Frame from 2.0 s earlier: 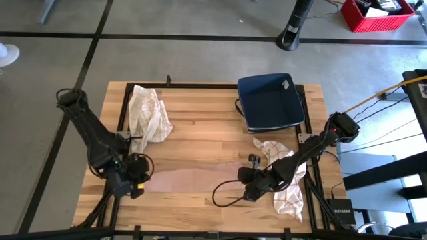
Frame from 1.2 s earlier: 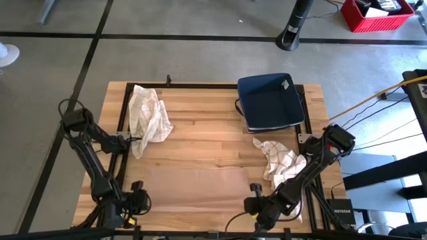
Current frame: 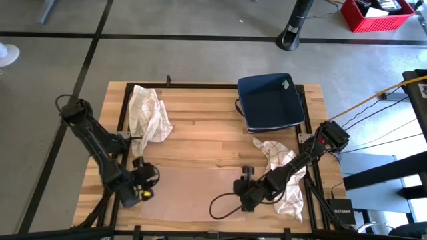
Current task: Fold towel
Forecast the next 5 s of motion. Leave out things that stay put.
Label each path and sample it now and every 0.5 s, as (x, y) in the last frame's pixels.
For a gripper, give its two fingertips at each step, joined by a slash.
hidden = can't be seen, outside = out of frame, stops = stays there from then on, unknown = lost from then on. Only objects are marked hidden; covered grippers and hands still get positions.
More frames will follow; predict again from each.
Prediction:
robot's left gripper: (157, 175)/(158, 180) (152, 166)/(155, 171) (152, 167)/(155, 171) (153, 170)/(155, 174) (151, 175)/(152, 178) (155, 177)/(155, 177) (155, 181)/(155, 181) stops
robot's right gripper: (236, 192)/(236, 185) (237, 178)/(238, 171) (234, 176)/(236, 170) (234, 176)/(236, 170) (233, 177)/(235, 170) (238, 175)/(240, 169) (239, 172)/(244, 168) (239, 174)/(243, 170) (237, 179)/(241, 174) (230, 183)/(234, 178) (233, 180)/(236, 176)

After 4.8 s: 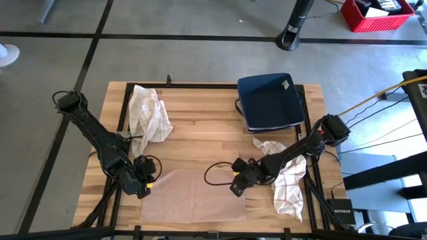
pink towel: (193, 195) (193, 195) (193, 195) (193, 192) (193, 187) (194, 167) (194, 147) (199, 123) (197, 112) (199, 137) (199, 162)
robot's left gripper: (155, 181)/(155, 181) (154, 181)/(154, 181) (145, 178)/(145, 178) (142, 175)/(142, 175) (147, 170)/(147, 170) (148, 153)/(148, 153) (147, 134)/(147, 134) (138, 101)/(138, 102) (135, 100)/(136, 100) (146, 156)/(146, 156) (150, 208)/(150, 209)
robot's right gripper: (233, 181)/(237, 177) (235, 179)/(235, 179) (234, 174)/(234, 174) (236, 173)/(236, 173) (236, 165)/(236, 164) (243, 142)/(243, 142) (243, 126)/(244, 126) (258, 91)/(258, 91) (254, 85)/(254, 85) (247, 136)/(248, 135) (248, 187)/(248, 187)

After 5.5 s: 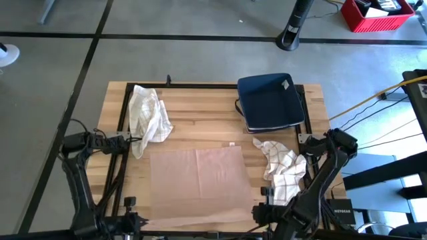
pink towel: (199, 187) (198, 183) (198, 178) (198, 176) (199, 175) (199, 174) (199, 173) (200, 174) (202, 177) (204, 181) (204, 181)
robot's left gripper: (148, 222)/(148, 222) (152, 196)/(152, 196) (152, 182)/(152, 182) (153, 171)/(153, 171) (152, 169)/(152, 169) (149, 163)/(149, 163) (144, 164)/(147, 169) (157, 170)/(160, 175) (156, 176)/(158, 181) (153, 167)/(155, 173) (157, 162)/(161, 165)
robot's right gripper: (252, 212)/(252, 212) (247, 183)/(247, 183) (249, 168)/(249, 168) (244, 162)/(244, 162) (243, 154)/(243, 154) (241, 148)/(241, 148) (243, 148)/(246, 141) (225, 166)/(226, 156) (233, 182)/(235, 173) (234, 186)/(235, 177) (219, 167)/(224, 160)

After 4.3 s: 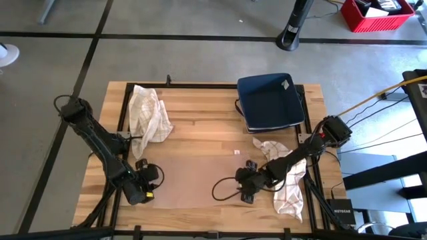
pink towel: (204, 181) (204, 181) (204, 181) (204, 181) (204, 181) (204, 181) (198, 179) (191, 178) stops
robot's left gripper: (156, 179)/(157, 186) (154, 159)/(158, 163) (157, 161)/(161, 164) (159, 162)/(163, 165) (160, 162)/(164, 165) (163, 164)/(163, 164) (153, 160)/(154, 160) (148, 159)/(148, 159) (144, 163)/(147, 166) (151, 175)/(151, 181) (148, 173)/(148, 180)
robot's right gripper: (237, 189)/(239, 180) (223, 168)/(228, 160) (219, 169)/(224, 161) (219, 170)/(224, 162) (219, 170)/(224, 162) (219, 170)/(224, 162) (219, 170)/(224, 162) (219, 170)/(224, 162) (219, 172)/(224, 163) (217, 183)/(219, 173) (219, 180)/(221, 170)

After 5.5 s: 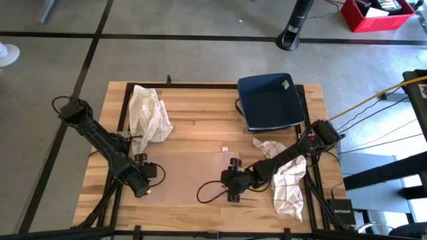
pink towel: (191, 178) (191, 178) (191, 178) (191, 178) (191, 176) (191, 172) (192, 164) (192, 166) (191, 179) (193, 181) (195, 172)
robot's left gripper: (149, 173)/(149, 181) (148, 172)/(149, 180) (148, 172)/(149, 180) (148, 172)/(149, 180) (147, 176)/(147, 178) (147, 174)/(147, 174) (144, 162)/(144, 162) (145, 165)/(145, 165) (144, 177)/(144, 177) (150, 162)/(150, 162) (153, 168)/(153, 168)
robot's right gripper: (222, 186)/(223, 176) (233, 179)/(232, 169) (235, 179)/(234, 170) (236, 178)/(235, 170) (237, 174)/(237, 172) (236, 166)/(236, 166) (237, 157)/(237, 156) (239, 157)/(239, 157) (239, 173)/(239, 173) (240, 159)/(241, 159) (241, 165)/(241, 165)

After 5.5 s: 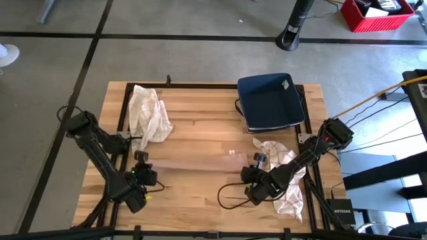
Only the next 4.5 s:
pink towel: (198, 163) (199, 159) (201, 163) (203, 165) (208, 167) (209, 171) (207, 175) (211, 177) (213, 181) (213, 181)
robot's left gripper: (151, 165)/(151, 165) (149, 156)/(149, 156) (157, 165)/(157, 165) (158, 174)/(158, 174) (164, 162)/(164, 162) (170, 180)/(170, 180) (157, 196)/(156, 201) (150, 196)/(150, 202) (155, 187)/(156, 192) (162, 189)/(162, 194)
robot's right gripper: (245, 170)/(245, 169) (245, 159)/(245, 159) (245, 164)/(245, 164) (249, 171)/(249, 171) (249, 171)/(249, 171) (249, 172)/(249, 171) (249, 172)/(249, 172) (254, 181)/(254, 178) (233, 194)/(234, 184) (197, 193)/(197, 183)

